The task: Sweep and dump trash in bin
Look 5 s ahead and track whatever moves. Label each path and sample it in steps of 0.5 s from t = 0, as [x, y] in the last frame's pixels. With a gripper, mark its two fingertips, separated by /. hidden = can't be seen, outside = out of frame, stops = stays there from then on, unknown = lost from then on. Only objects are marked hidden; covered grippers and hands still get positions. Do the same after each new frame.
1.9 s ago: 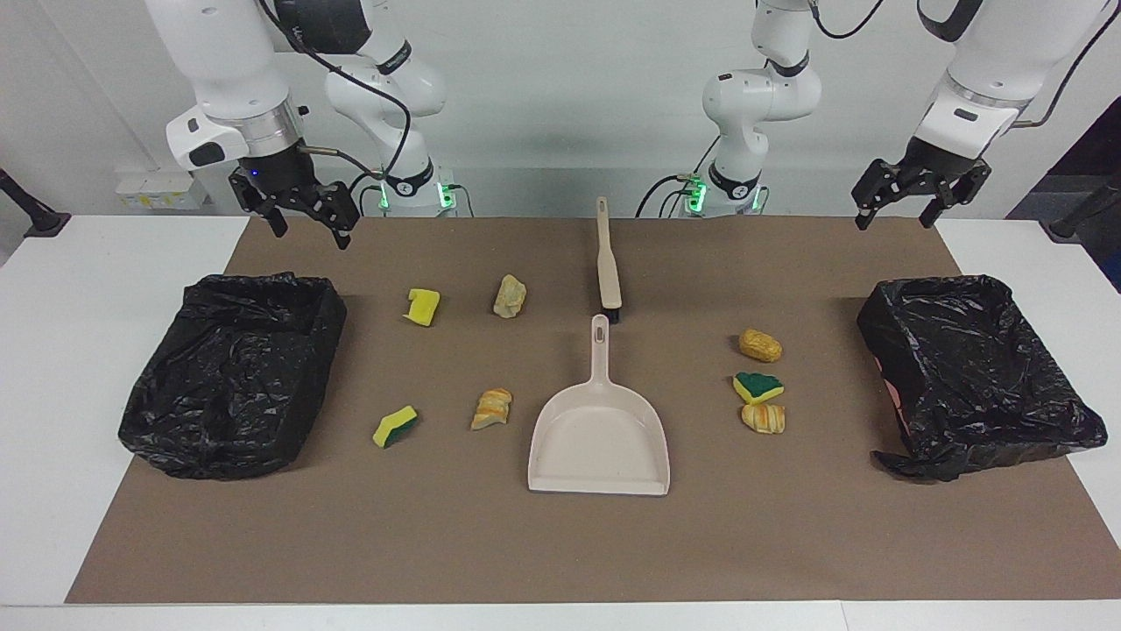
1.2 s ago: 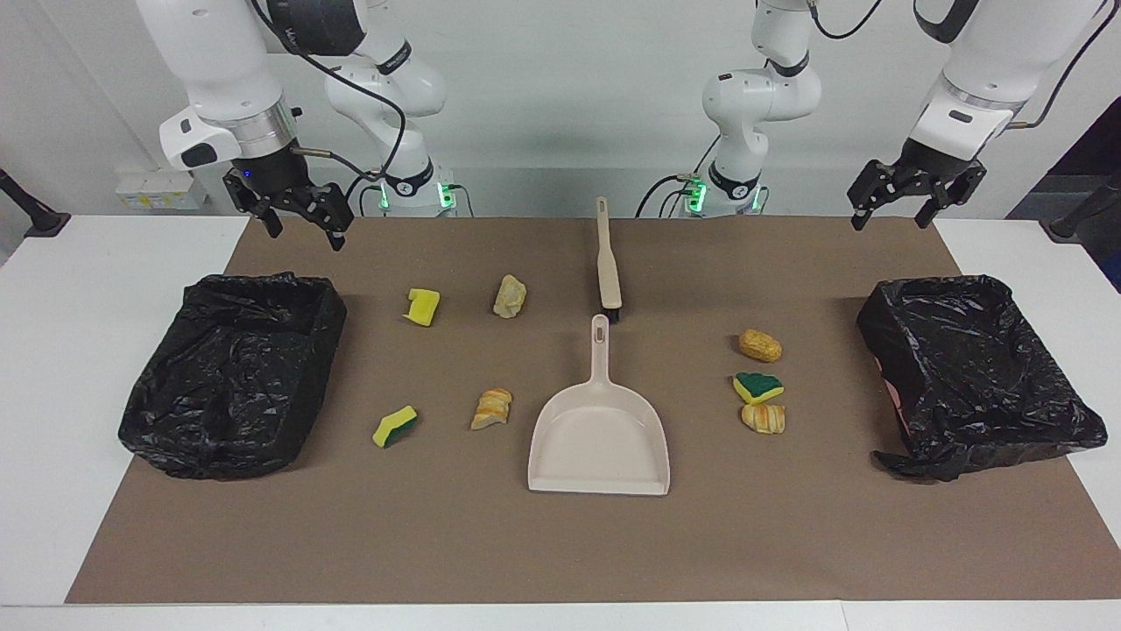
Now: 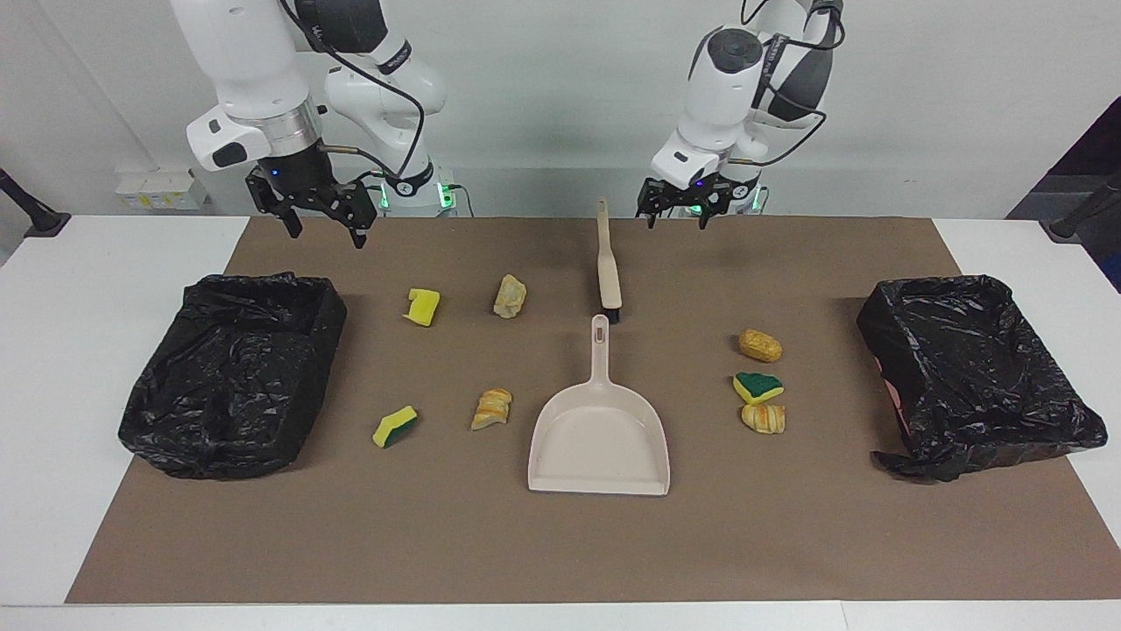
beige dustpan: [599, 429] [599, 429] [599, 429] [599, 429] [599, 429] [599, 429] [601, 430] [603, 431] [607, 430] [626, 408] [626, 396]
beige hand brush with black bristles: [608, 266] [608, 266] [608, 266] [617, 266] [675, 275] [753, 286] [798, 314] [799, 331] [798, 347] [766, 343] [773, 349]
brown oval bread roll: [758, 345] [758, 345] [758, 345] [758, 345] [758, 345] [758, 345] [758, 345] [758, 345] [756, 345] [728, 342] [723, 344]
green and yellow sponge piece: [757, 387] [757, 387] [757, 387] [757, 387] [757, 387] [757, 387] [757, 387] [757, 387] [756, 387] [739, 388] [732, 389]
robot's left gripper: [650, 226]/[697, 227] [588, 236]/[630, 238] [575, 229]/[614, 231] [601, 230]/[612, 230] [642, 225]/[654, 224] [733, 241]/[745, 240] [797, 287]/[810, 286] [796, 299]/[808, 298] [767, 300]/[779, 298] [729, 298]/[740, 295] [744, 301]/[756, 300]
robot's right gripper: [301, 234]/[360, 244] [317, 238]/[377, 245] [393, 294]/[453, 297] [463, 334]/[521, 336] [531, 346]/[586, 349] [577, 360]/[629, 361] [584, 367]/[630, 367] [592, 371]/[616, 372] [598, 365]/[615, 366] [589, 351]/[604, 345] [571, 356]/[580, 346]

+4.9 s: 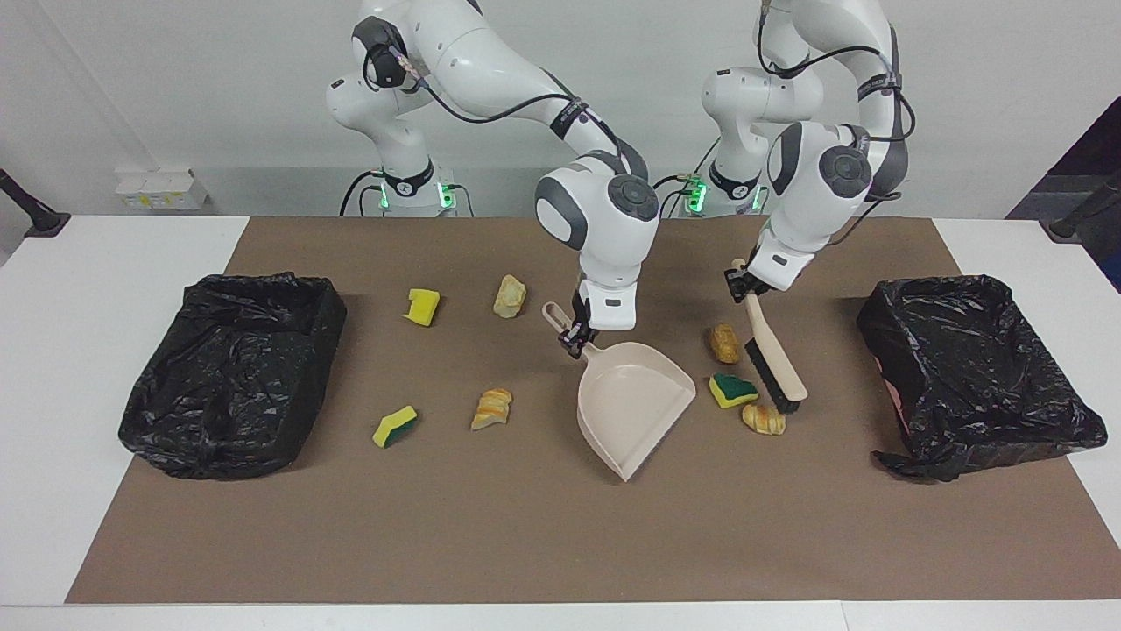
beige dustpan: [627, 398] [615, 381] [612, 370] [612, 365] [613, 365] [613, 365] [613, 365] [613, 365] [613, 365] [611, 365] [600, 366]
beige hand brush with black bristles: [769, 349] [799, 354] [799, 366] [770, 375] [701, 358] [684, 335] [722, 296] [708, 297] [668, 305] [656, 304] [675, 294]
brown oval bread roll: [723, 344] [723, 344] [723, 344] [722, 344] [700, 335] [689, 331] [688, 331] [678, 331] [648, 338] [628, 344] [620, 344]
green and yellow sponge piece: [732, 389] [732, 389] [732, 389] [724, 387] [661, 366] [622, 351] [617, 349] [617, 349] [607, 351] [597, 354] [591, 357]
striped croissant piece: [764, 419] [764, 419] [764, 419] [746, 415] [680, 391] [643, 376] [638, 373] [638, 373] [636, 374] [632, 376] [627, 378]
robot's left gripper: [738, 301]/[750, 299] [774, 305]/[787, 305] [774, 321]/[787, 321] [745, 335]/[758, 335] [687, 316]/[699, 317] [650, 293]/[662, 294] [701, 240]/[713, 237] [684, 255]/[695, 253] [632, 269]/[643, 269] [629, 263]/[640, 264] [666, 244]/[678, 244]
robot's right gripper: [573, 356]/[583, 346] [555, 363]/[558, 350] [555, 366]/[554, 352] [553, 367]/[551, 354] [553, 367]/[551, 353] [553, 366]/[551, 353] [553, 366]/[551, 353] [552, 366]/[550, 352] [552, 365]/[550, 352] [551, 365]/[550, 352] [541, 368]/[540, 354]

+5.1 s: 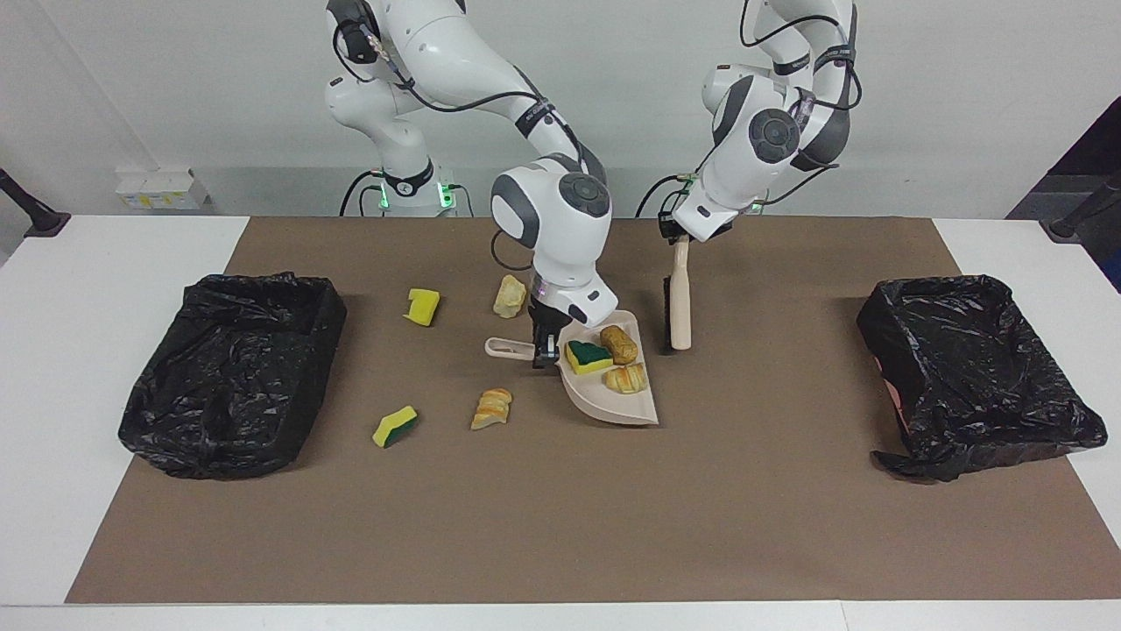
beige dustpan: [597, 366] [564, 353] [505, 341] [379, 334] [267, 324] [211, 323] [202, 334] [185, 330] [169, 323] stops
beige hand brush with black bristles: [680, 291] [682, 299] [658, 294] [654, 293] stops
brown oval bread roll: [617, 344] [589, 328] [538, 319] [415, 309] [301, 296] [255, 301] [256, 313] [283, 324] [294, 328] stops
green and yellow sponge piece: [589, 358] [557, 346] [501, 331] [377, 321] [264, 308] [211, 306] [205, 314] [210, 317] [205, 314] [217, 319] [250, 326]
striped croissant piece: [625, 379] [597, 367] [541, 357] [410, 351] [292, 340] [239, 346] [236, 359] [263, 371] [277, 376] stops
robot's left gripper: [670, 243]/[682, 243] [671, 253]/[682, 252] [643, 253]/[654, 253] [634, 253]/[644, 253] [636, 255]/[642, 254] [622, 253]/[659, 251] [641, 269]/[682, 265] [703, 288]/[746, 283] [780, 289]/[826, 285] [832, 246]/[885, 244] [848, 214]/[904, 213]
robot's right gripper: [538, 367]/[537, 353] [500, 357]/[500, 343] [431, 335]/[435, 321] [305, 326]/[315, 312] [178, 305]/[190, 291] [121, 291]/[134, 277] [116, 293]/[129, 280] [121, 278]/[133, 264] [88, 265]/[99, 250] [113, 287]/[121, 270] [114, 282]/[123, 265]

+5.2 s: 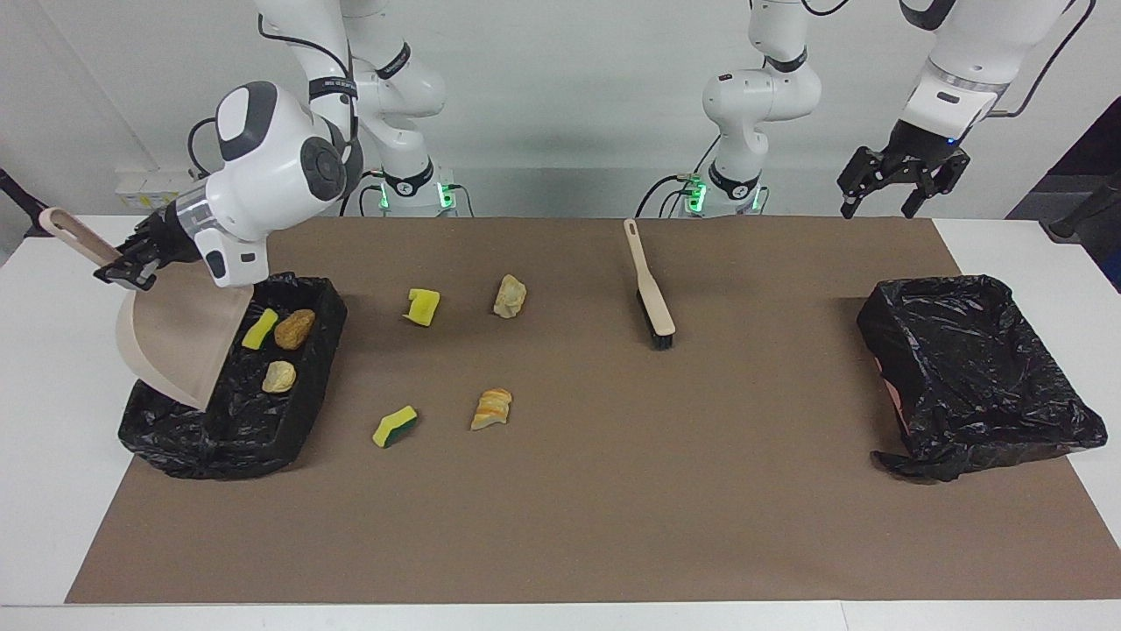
beige dustpan: [177, 326] [220, 332] [338, 373] [467, 440] [573, 453] [618, 445] [641, 438] [660, 433] [653, 435] [644, 437] [642, 438]
robot's left gripper: [850, 215]/[906, 213] [854, 194]/[913, 192] stops
robot's right gripper: [101, 275]/[111, 259] [132, 279]/[148, 266] [266, 316]/[283, 307] [402, 371]/[420, 364] [533, 389]/[551, 385] [593, 379]/[610, 377] [620, 375]/[637, 374] [634, 372]/[650, 371] [629, 372]/[645, 371] stops

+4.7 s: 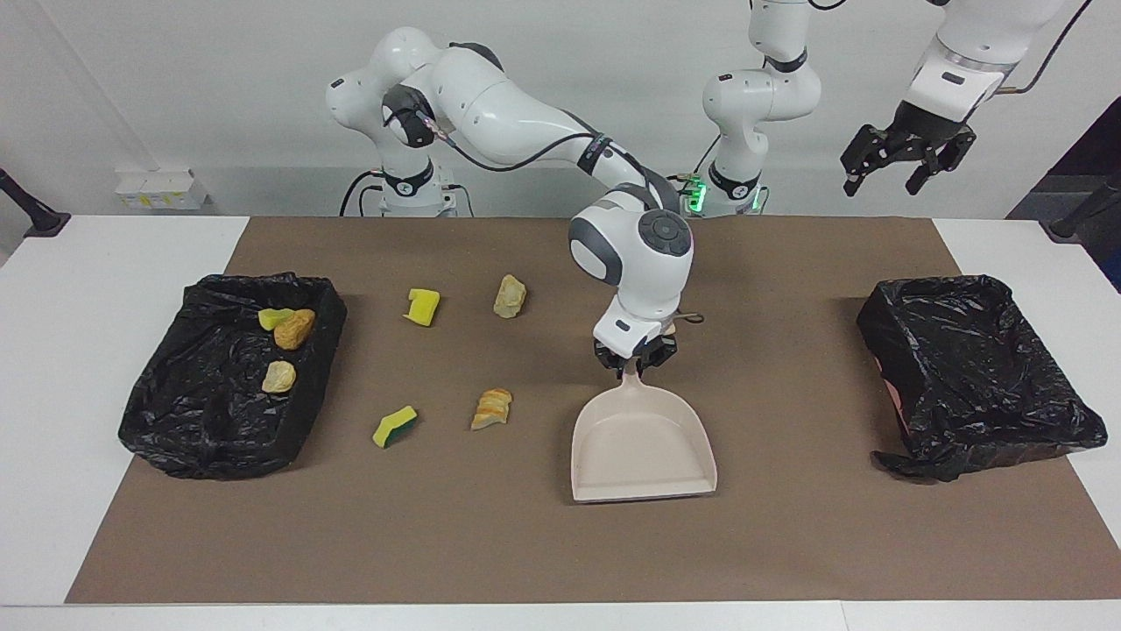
beige hand brush with black bristles: [650, 289] [650, 289] [650, 289] [650, 289] [650, 289] [650, 289] [650, 289] [650, 289] [649, 289] [641, 288] [611, 280]
robot's left gripper: [853, 192]/[910, 190] [853, 192]/[910, 190] [853, 192]/[910, 190] [853, 192]/[910, 190] [853, 192]/[910, 190] [853, 192]/[910, 190] [853, 226]/[912, 224] [735, 301]/[791, 298] [667, 347]/[720, 345] [628, 360]/[679, 359] [625, 364]/[673, 359]
robot's right gripper: [620, 376]/[636, 376] [626, 371]/[645, 370] [632, 360]/[655, 359] [639, 326]/[672, 324] [631, 284]/[673, 281] [625, 255]/[661, 251] [615, 249]/[648, 243] [619, 245]/[649, 239] [625, 248]/[644, 244] [627, 253]/[638, 251] [600, 236]/[612, 237]

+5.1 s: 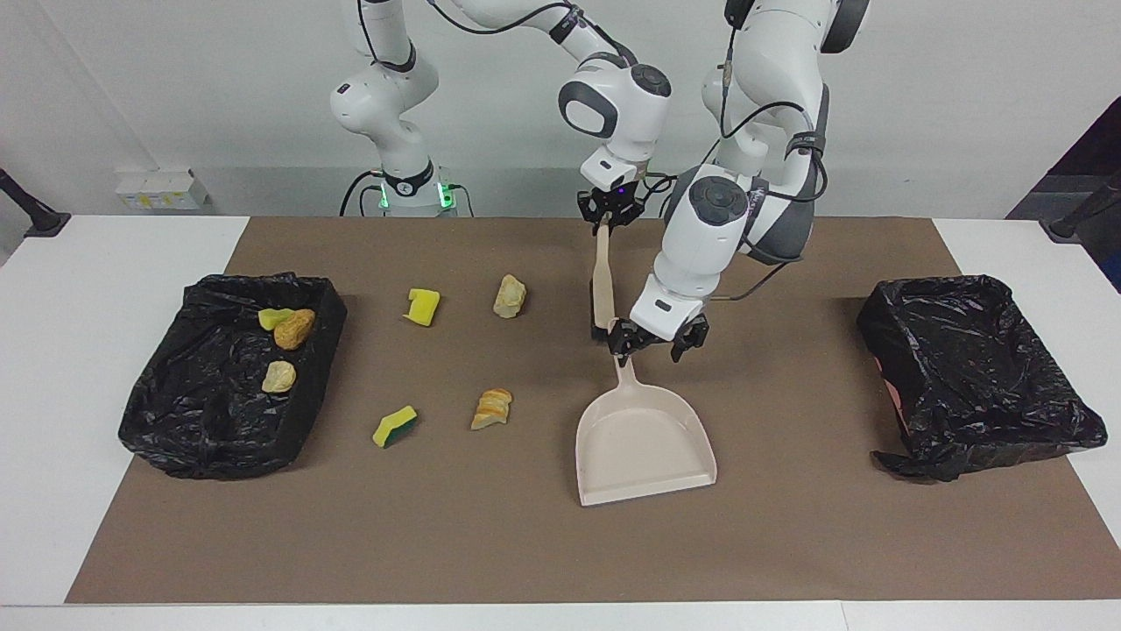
beige dustpan: [641, 436] [641, 436] [641, 436] [644, 436] [640, 436] [644, 392] [655, 363] [660, 342] stops
beige hand brush with black bristles: [603, 277] [538, 270] [482, 251] [430, 252] [445, 266] [471, 300] [493, 295] [506, 269] [516, 241] [529, 245] [547, 278]
yellow sponge piece: [422, 307] [422, 307] [422, 307] [422, 307] [429, 315] [450, 359] [472, 368] [485, 372] stops
pale bread chunk: [510, 296] [510, 296] [510, 296] [510, 296] [510, 296] [510, 296] [518, 292] [522, 279] [523, 263] [533, 270] [566, 304]
robot's left gripper: [623, 363]/[672, 359] [607, 356]/[654, 352] [590, 351]/[636, 347] [611, 351]/[626, 349] [638, 347]/[655, 349] [699, 315]/[713, 325] [735, 306]/[746, 318] [733, 293]/[742, 304] stops
robot's right gripper: [594, 234]/[606, 235] [545, 224]/[556, 228] [514, 210]/[523, 217] [468, 217]/[475, 226] [484, 229]/[492, 237] [504, 258]/[514, 264] [529, 260]/[541, 265] [545, 219]/[554, 226] [558, 194]/[566, 202] [569, 206]/[577, 214] [588, 235]/[596, 241]

